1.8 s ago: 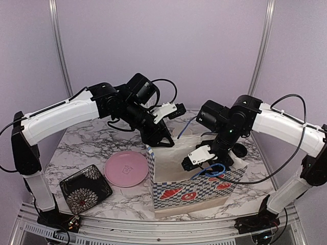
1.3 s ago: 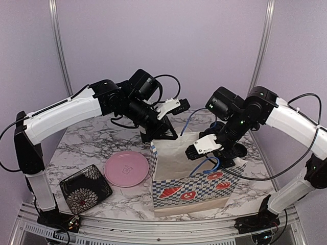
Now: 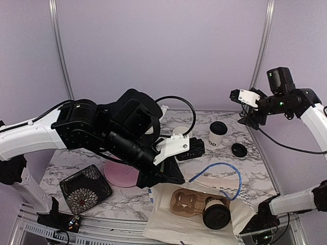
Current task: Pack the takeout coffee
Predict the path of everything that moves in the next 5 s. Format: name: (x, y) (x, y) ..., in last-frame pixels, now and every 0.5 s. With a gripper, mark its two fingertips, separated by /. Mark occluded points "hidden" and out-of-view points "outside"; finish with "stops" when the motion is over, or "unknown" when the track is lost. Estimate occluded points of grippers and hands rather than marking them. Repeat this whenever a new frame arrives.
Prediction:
checkered paper bag: (199, 210) (199, 207) (195, 179) (189, 175) (185, 173) (187, 173) (190, 171) (194, 160) (197, 149) (197, 145) (194, 146)
white coffee cup with black lid: (217, 134) (217, 134) (217, 134) (217, 134) (217, 134) (217, 134) (220, 131) (228, 128) (240, 135) (245, 152) (243, 165)
robot's left gripper: (183, 181)/(183, 181) (183, 170)/(183, 170) (168, 141)/(168, 142) (164, 138)/(165, 138) (165, 137)/(165, 138) (165, 138)/(165, 138) (167, 136)/(168, 137) (169, 123)/(169, 123) (174, 117)/(174, 117) (174, 112)/(174, 112) (173, 107)/(175, 109)
robot's right gripper: (239, 121)/(244, 101) (237, 121)/(242, 102) (225, 129)/(232, 117) (221, 130)/(230, 123) (217, 128)/(226, 120) (214, 130)/(223, 123) (215, 130)/(223, 124) (225, 120)/(234, 113) (237, 130)/(248, 121) (245, 151)/(254, 140) (239, 170)/(245, 155)

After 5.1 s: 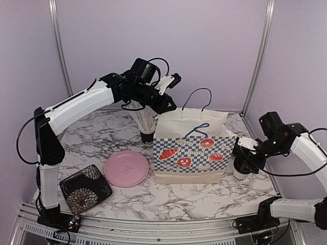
white coffee cup with black lid: (242, 168) (246, 173) (230, 176) (208, 182) (179, 191) (169, 192) stops
robot's left gripper: (174, 108)/(175, 109) (174, 107)/(174, 107) (169, 104)/(170, 104) (151, 89)/(164, 93) (128, 103)/(140, 109) (121, 112)/(133, 120) (132, 136)/(140, 152) (152, 160)/(154, 182) (170, 172)/(171, 194) (171, 175)/(172, 196) (171, 178)/(171, 196)
robot's right gripper: (242, 169)/(247, 154) (248, 178)/(251, 160) (237, 178)/(235, 160) (217, 182)/(209, 162) (184, 197)/(173, 179) (173, 198)/(164, 179) (173, 192)/(161, 168) (211, 128)/(205, 98) (215, 118)/(214, 92) stops

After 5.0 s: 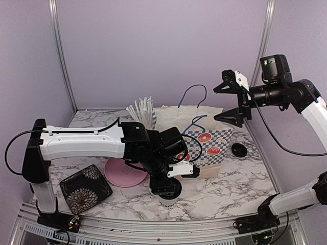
checkered paper bag: (191, 144) (191, 144) (191, 144) (191, 144) (191, 144) (191, 144) (191, 144) (191, 144) (191, 147) (194, 150) (197, 157)
white coffee cup with black lid: hidden hidden hidden hidden hidden hidden hidden hidden (203, 158) (204, 160) (205, 165)
white coffee cup with black lid: (168, 191) (168, 191) (168, 191) (165, 186) (166, 153) (168, 111) (173, 109) (178, 121) (181, 141) (182, 156) (182, 167)
robot's left gripper: (171, 178)/(171, 196) (170, 177)/(171, 196) (170, 179)/(171, 197) (166, 174)/(167, 195) (146, 126)/(151, 151) (156, 94)/(170, 114) (164, 95)/(177, 111) (172, 109)/(183, 125) (175, 127)/(185, 145) (176, 141)/(184, 162) (178, 153)/(185, 176)
robot's right gripper: (215, 117)/(215, 91) (215, 117)/(215, 91) (217, 105)/(217, 78) (208, 90)/(214, 72) (199, 108)/(202, 97) (198, 107)/(200, 101) (205, 96)/(212, 86) (201, 98)/(202, 95) (206, 106)/(206, 106) (204, 115)/(204, 114) (210, 122)/(209, 121)

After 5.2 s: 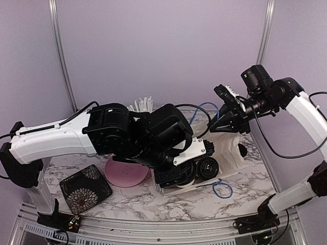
checkered paper bag: (198, 161) (199, 168) (198, 176) (196, 178) (196, 181) (195, 182) (195, 182) (191, 181) (188, 182) (188, 185) (181, 186)
white coffee cup with black lid: (206, 168) (207, 172) (207, 177) (206, 178) (206, 180) (206, 181) (206, 182) (204, 182) (203, 184) (202, 184) (195, 189)
white coffee cup with black lid: (183, 173) (177, 177) (171, 178) (171, 177) hidden hidden hidden hidden hidden hidden hidden
brown cardboard cup carrier: (191, 168) (191, 171) (190, 173) (190, 173) (190, 173) hidden hidden hidden hidden hidden (181, 181)
stack of white paper cups: hidden hidden (179, 136) (179, 136) (179, 136) (179, 136) (179, 136) (179, 136) (178, 136) (174, 137) (170, 142)
robot's left gripper: (181, 158)/(186, 181) (177, 167)/(182, 190) (166, 164)/(171, 187) (167, 161)/(171, 185) (176, 164)/(176, 187) (180, 165)/(177, 188) (181, 171)/(175, 191) (181, 167)/(175, 188) (180, 167)/(173, 186) (180, 165)/(174, 185) (172, 170)/(167, 190)
robot's right gripper: (210, 130)/(209, 127) (221, 127)/(214, 110) (212, 111)/(211, 98) (203, 119)/(204, 110) (193, 134)/(195, 128) (191, 137)/(193, 133) (190, 140)/(192, 137) (189, 145)/(191, 141) (186, 156)/(187, 154) (181, 160)/(181, 159) (182, 171)/(182, 171)

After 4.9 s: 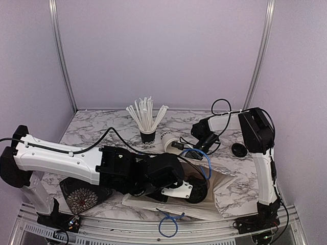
checkered paper bag: (181, 186) (181, 183) (181, 179) (184, 171) (188, 166) (182, 174) stops
white coffee cup with black lid: (195, 189) (195, 187) (195, 186) (196, 183) (198, 180) hidden hidden hidden hidden hidden hidden
stack of white paper cups: (171, 143) (174, 140) (179, 137) (187, 131) (194, 124) (202, 117) (205, 108) stops
robot's left gripper: (173, 169)/(168, 189) (171, 169)/(166, 189) (172, 169)/(168, 188) (175, 164)/(172, 183) (174, 164)/(175, 182) (165, 176)/(169, 194) (167, 176)/(172, 194) (167, 174)/(173, 192) (169, 164)/(176, 186) (169, 150)/(176, 173) (158, 103)/(172, 122)
robot's right gripper: (182, 171)/(182, 171) (182, 171)/(182, 171) (189, 157)/(191, 155) (195, 148)/(198, 144) (199, 153)/(201, 150) (198, 153)/(200, 150) (199, 154)/(201, 151) (199, 153)/(201, 151) (199, 150)/(201, 147) (199, 145)/(201, 142) (207, 121)/(210, 117)

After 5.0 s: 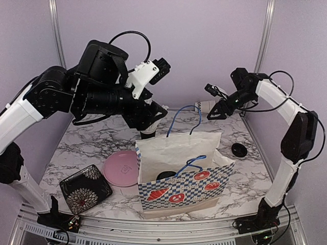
white paper-wrapped straw: hidden (145, 119) (145, 119) (145, 119) (145, 119) (144, 113) (145, 94) (149, 96) (153, 127) (143, 102) (151, 118)
robot's left gripper: (150, 97)/(165, 113) (120, 95)/(133, 98) (132, 104)/(140, 105) (139, 106)/(143, 107) (139, 107)/(143, 108) (140, 104)/(140, 104) (133, 70)/(134, 70) (110, 55)/(110, 55) (152, 113)/(152, 113) (132, 66)/(132, 66) (153, 98)/(153, 98)
robot's right gripper: (209, 118)/(213, 114) (222, 118)/(228, 113) (219, 123)/(224, 118) (219, 125)/(224, 119) stops

